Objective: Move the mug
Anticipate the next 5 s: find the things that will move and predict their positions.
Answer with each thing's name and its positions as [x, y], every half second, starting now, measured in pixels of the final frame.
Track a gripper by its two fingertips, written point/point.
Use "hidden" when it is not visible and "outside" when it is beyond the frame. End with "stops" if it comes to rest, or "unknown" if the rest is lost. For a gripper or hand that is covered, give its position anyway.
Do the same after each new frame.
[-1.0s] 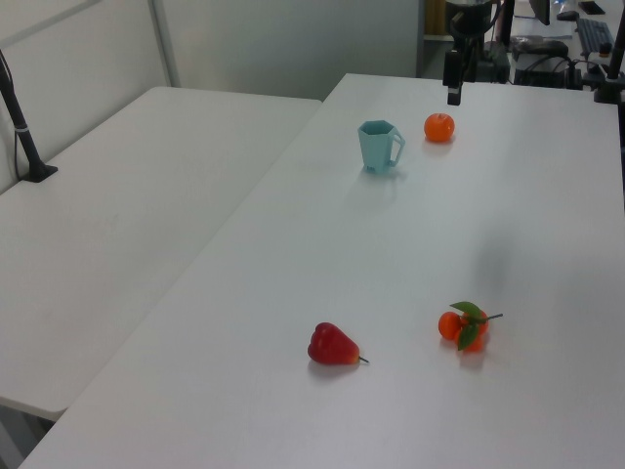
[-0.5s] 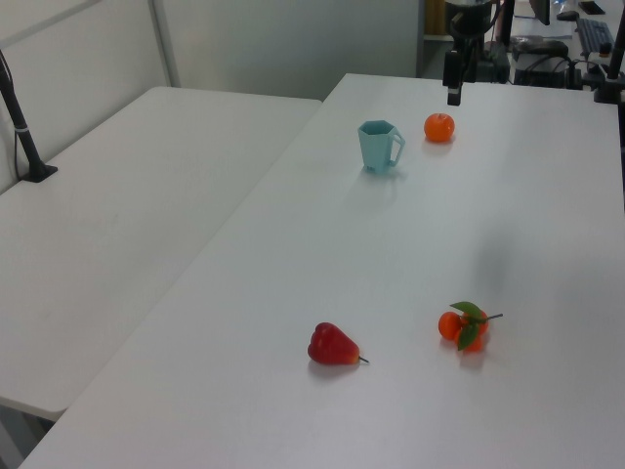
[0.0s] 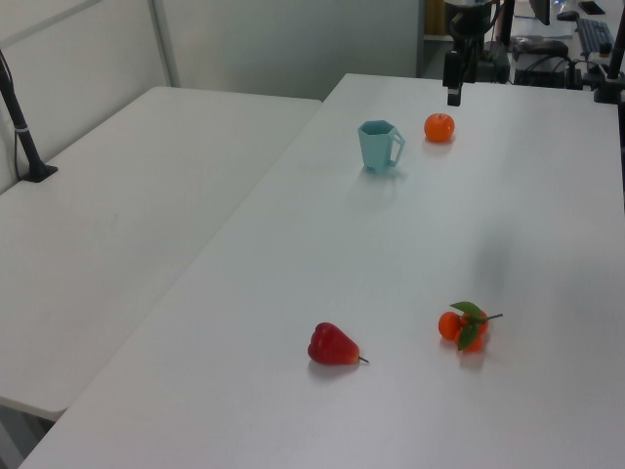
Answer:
gripper: [468, 83]/[453, 104] [471, 79]/[460, 100] [459, 82]/[443, 100] [440, 101]/[423, 119] [426, 114]/[410, 133] [424, 120]/[408, 139] [424, 122]/[408, 140] [408, 149]/[392, 167] [400, 155]/[391, 166] [397, 156]/[393, 161] [395, 151]/[391, 156]

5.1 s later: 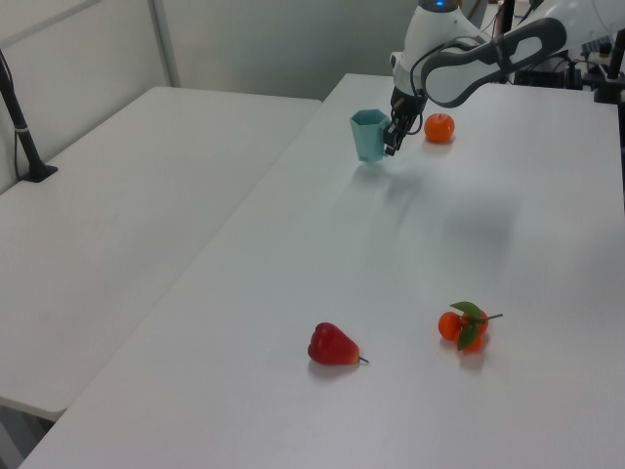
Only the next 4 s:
light blue hexagonal mug: [371, 135] [367, 145] [406, 181] [444, 208] [452, 210] [463, 213] stops
gripper: [395, 149]/[390, 153] [390, 158]/[385, 163] [433, 194]/[430, 199] [474, 217]/[472, 224] [483, 218]/[481, 225] [494, 213]/[492, 231] [501, 192]/[497, 220] [474, 120]/[464, 146] [483, 80]/[471, 104]

